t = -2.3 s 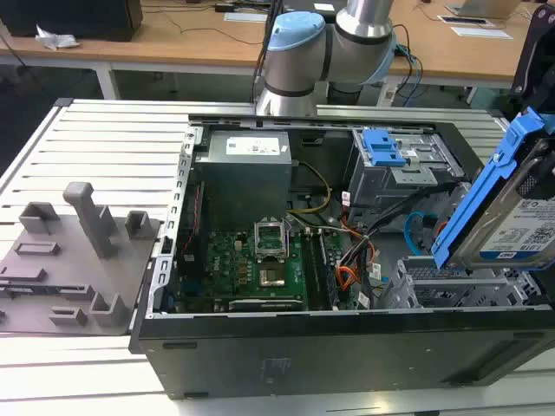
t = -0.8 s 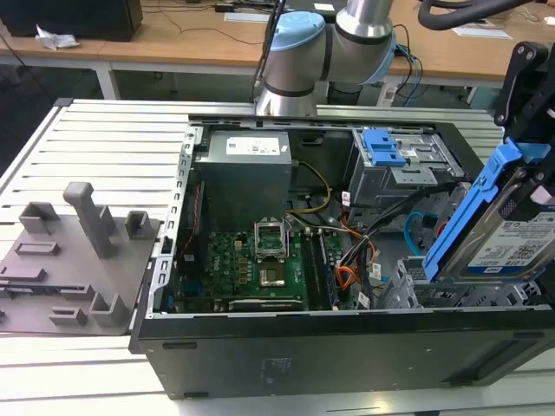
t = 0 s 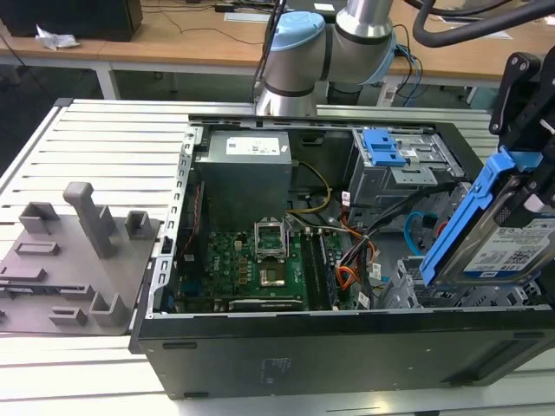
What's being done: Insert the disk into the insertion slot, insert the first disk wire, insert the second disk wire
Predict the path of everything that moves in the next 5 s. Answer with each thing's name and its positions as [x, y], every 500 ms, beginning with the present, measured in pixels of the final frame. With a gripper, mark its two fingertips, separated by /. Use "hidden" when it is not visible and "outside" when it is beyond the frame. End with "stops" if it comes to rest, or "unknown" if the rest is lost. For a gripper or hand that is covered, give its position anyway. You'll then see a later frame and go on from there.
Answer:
hard disk in blue caddy: [512, 225] [510, 228] [505, 230] [499, 232] [492, 234] [485, 236] [479, 238] [474, 244] [471, 248] [468, 252] [465, 256]
gripper: [494, 192]/[510, 215] [491, 196]/[507, 219] [484, 190]/[499, 213] [475, 184]/[489, 205] [472, 190]/[485, 211] [468, 195]/[481, 216] [462, 204]/[475, 225] [458, 211]/[470, 232] [455, 215]/[466, 236] [452, 220]/[463, 241] [449, 224]/[460, 245]

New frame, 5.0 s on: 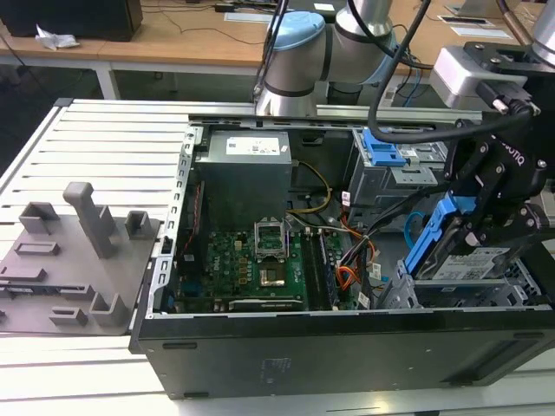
hard disk in blue caddy: [465, 256] [464, 256] [458, 265] [443, 287] [440, 291] stops
gripper: [449, 224]/[460, 245] [449, 225]/[460, 245] [448, 224]/[460, 246] [446, 219]/[463, 250] [450, 228]/[458, 243] [453, 235]/[454, 235] [453, 235]/[454, 236] [464, 233]/[465, 234] [465, 236]/[465, 236] [462, 240]/[463, 241] [458, 246]/[459, 246]

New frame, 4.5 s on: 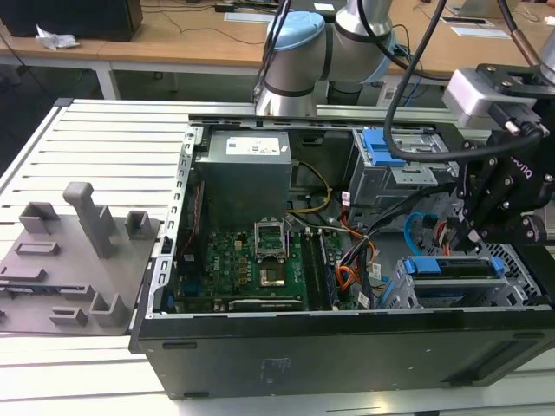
gripper: [462, 240]/[463, 241] [458, 246]/[459, 246] [458, 249]/[459, 249] [459, 249]/[459, 249] [459, 249]/[459, 249] [457, 247]/[460, 252] [455, 242]/[463, 257] [461, 233]/[470, 248] [461, 233]/[470, 248] [455, 221]/[463, 236] [447, 208]/[454, 221]

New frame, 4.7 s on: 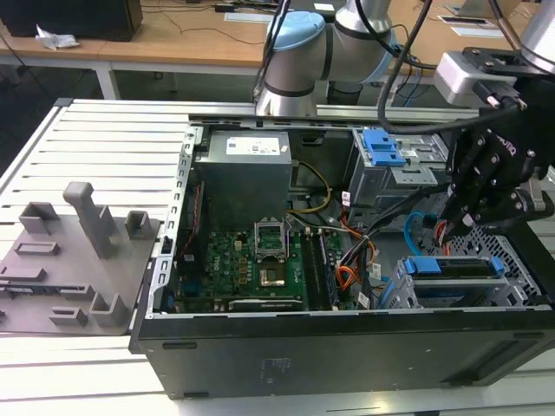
gripper: [451, 215]/[458, 228] [445, 204]/[452, 217] [438, 188]/[445, 200] [447, 189]/[454, 201] [453, 195]/[461, 207] [457, 201]/[465, 213] [460, 207]/[467, 219] [459, 211]/[467, 223] [458, 215]/[466, 227] [459, 218]/[464, 225] [460, 219]/[463, 224]

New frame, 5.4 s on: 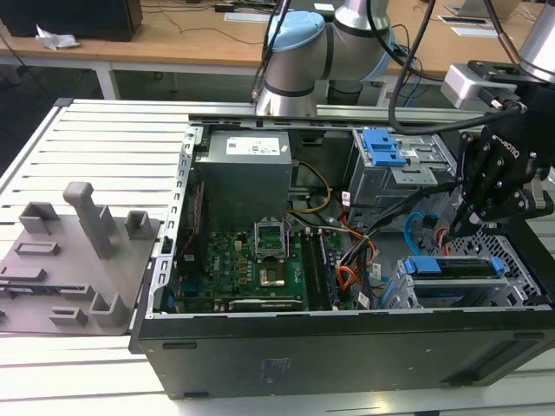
red and orange power cable with black connector: [447, 237] [449, 242] [453, 247] [457, 249] [460, 249] [460, 249] [460, 250] [459, 250] stops
gripper: [462, 223]/[465, 227] [466, 229]/[469, 234] [472, 240]/[475, 245] [475, 244]/[478, 249] [484, 244]/[487, 249] [483, 245]/[486, 250] [481, 247]/[485, 252] [480, 249]/[483, 254] [475, 246]/[478, 251] stops

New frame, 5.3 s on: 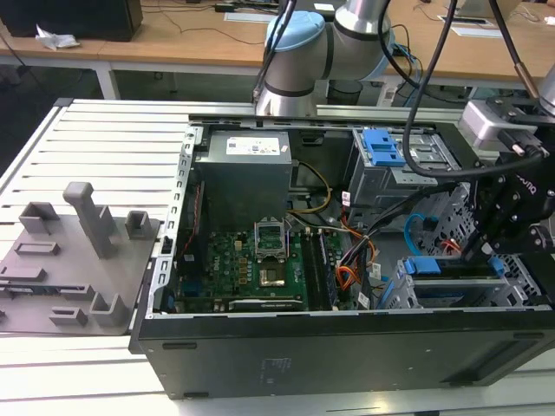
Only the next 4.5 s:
gripper: [474, 248]/[476, 253] [473, 252]/[476, 257] [471, 249]/[477, 259] [477, 242]/[484, 252] [489, 228]/[495, 238] [489, 228]/[496, 238] [492, 232]/[493, 232] [492, 232]/[493, 232] [489, 232]/[489, 233] [479, 236]/[479, 236]

